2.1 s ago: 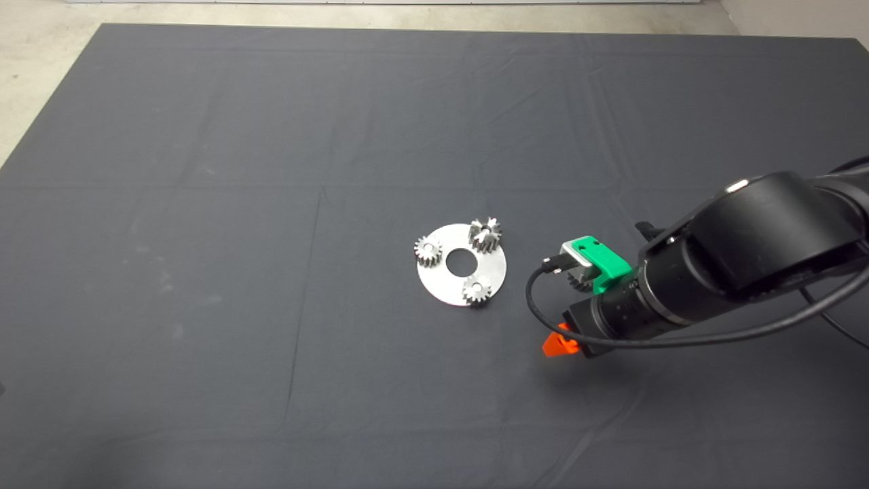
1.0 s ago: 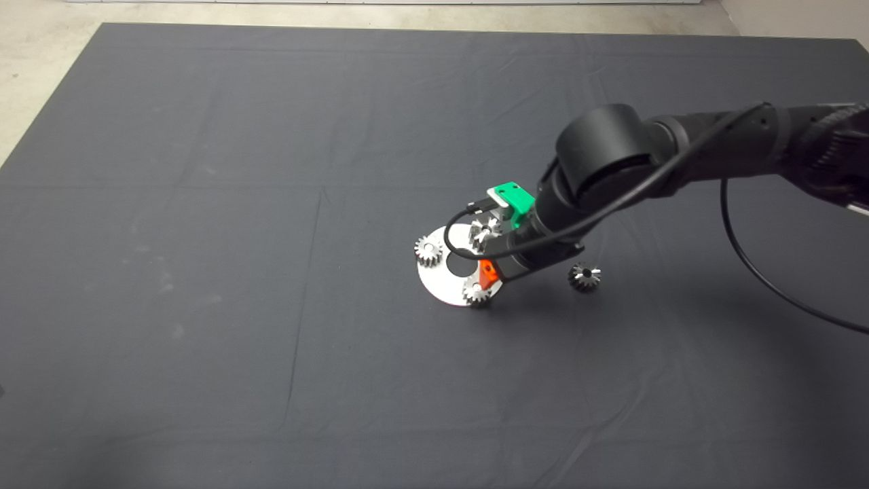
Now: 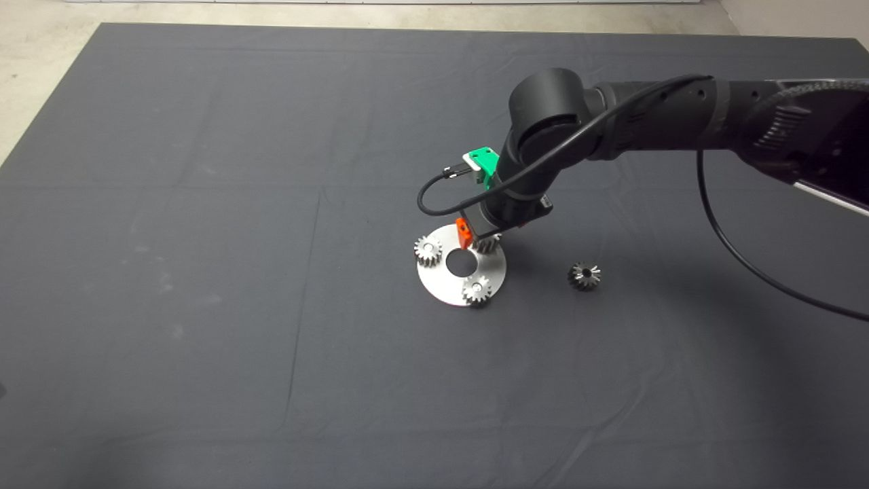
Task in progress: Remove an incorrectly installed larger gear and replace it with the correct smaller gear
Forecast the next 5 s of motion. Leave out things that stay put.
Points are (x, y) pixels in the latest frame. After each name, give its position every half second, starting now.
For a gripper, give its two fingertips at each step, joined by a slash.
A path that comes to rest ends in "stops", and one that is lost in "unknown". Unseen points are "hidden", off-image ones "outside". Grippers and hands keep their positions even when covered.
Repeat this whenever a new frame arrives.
gripper with orange fingers: (464, 249)/(517, 228) (465, 256)/(517, 237) (471, 247)/(522, 228) (466, 245)/(516, 226) (459, 249)/(511, 230) (460, 251)/(512, 232) (461, 253)/(512, 234) (462, 253)/(511, 234) (464, 250)/(507, 233) (468, 247)/(501, 232) (469, 245)/(500, 232)

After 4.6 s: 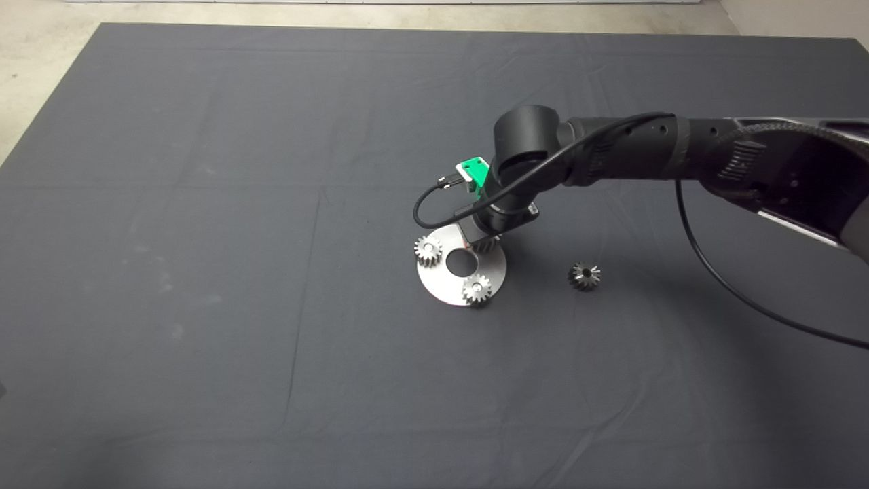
large steel gear: (485, 235) (485, 235) (485, 235) (485, 235) (482, 238) (478, 216) (505, 192) (537, 185) (572, 210) (575, 224) (578, 238)
gripper with orange fingers: (468, 246)/(500, 232) (469, 245)/(500, 232) (469, 244)/(500, 231) (470, 243)/(500, 231) (467, 244)/(497, 232) (463, 223)/(493, 211) (489, 201)/(520, 188) (521, 194)/(553, 181) (557, 218)/(588, 204) (560, 232)/(591, 218) (562, 246)/(593, 232)

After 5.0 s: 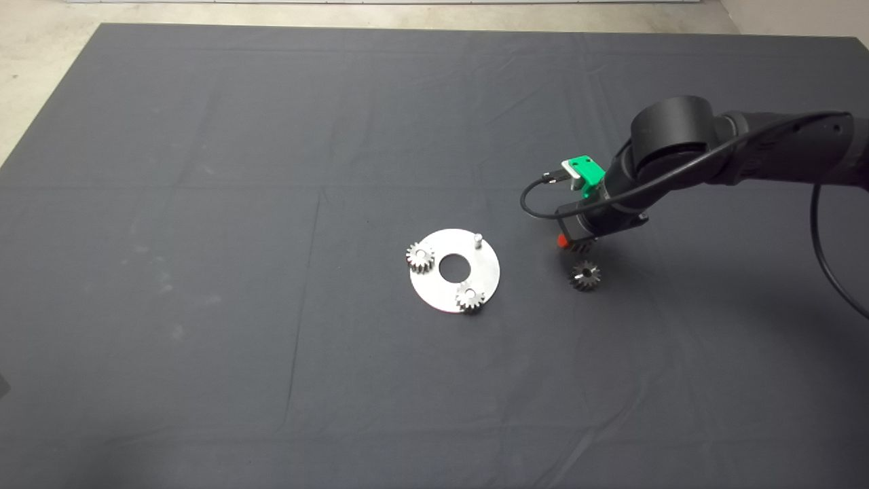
gripper with orange fingers: (562, 246)/(593, 232) (561, 242)/(592, 229) (561, 241)/(592, 227) (560, 238)/(597, 224) (558, 235)/(603, 220) (558, 240)/(604, 225) (558, 253)/(606, 238) (564, 278)/(614, 264) (571, 290)/(623, 277) (578, 301)/(632, 290) (579, 302)/(632, 289)

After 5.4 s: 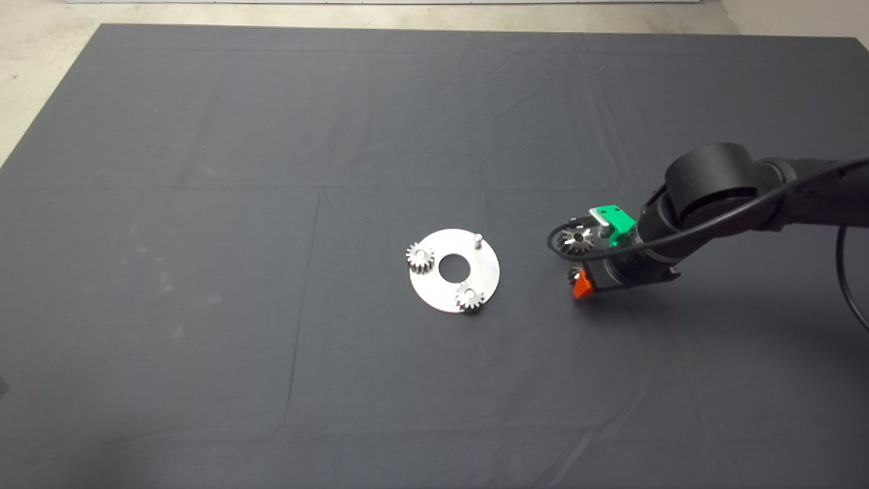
gripper with orange fingers: (577, 297)/(629, 284) (576, 292)/(626, 278) (570, 290)/(619, 275) (564, 287)/(613, 272) (561, 286)/(610, 271) (563, 288)/(609, 273) (564, 286)/(607, 272) (567, 285)/(603, 273) stops

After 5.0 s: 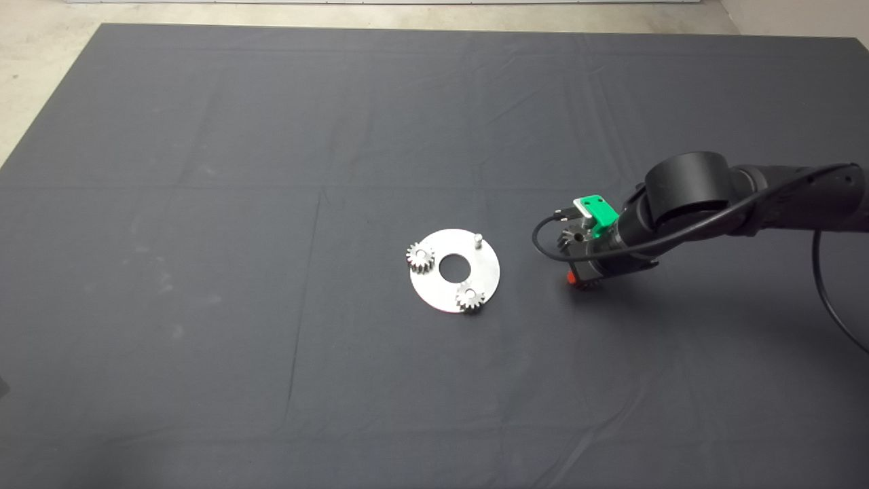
small steel gear: (585, 277) (585, 277) (585, 277) (585, 277) (584, 264) (582, 230) (530, 230) (499, 235) (493, 233) stops
gripper with orange fingers: (570, 284)/(599, 273) (570, 284)/(599, 273) (570, 284)/(599, 273) (570, 284)/(599, 273) (569, 270)/(598, 259) (567, 235)/(595, 225) (516, 236)/(544, 225) (485, 243)/(512, 230) (480, 240)/(506, 228) (479, 237)/(507, 226) (473, 240)/(502, 230)

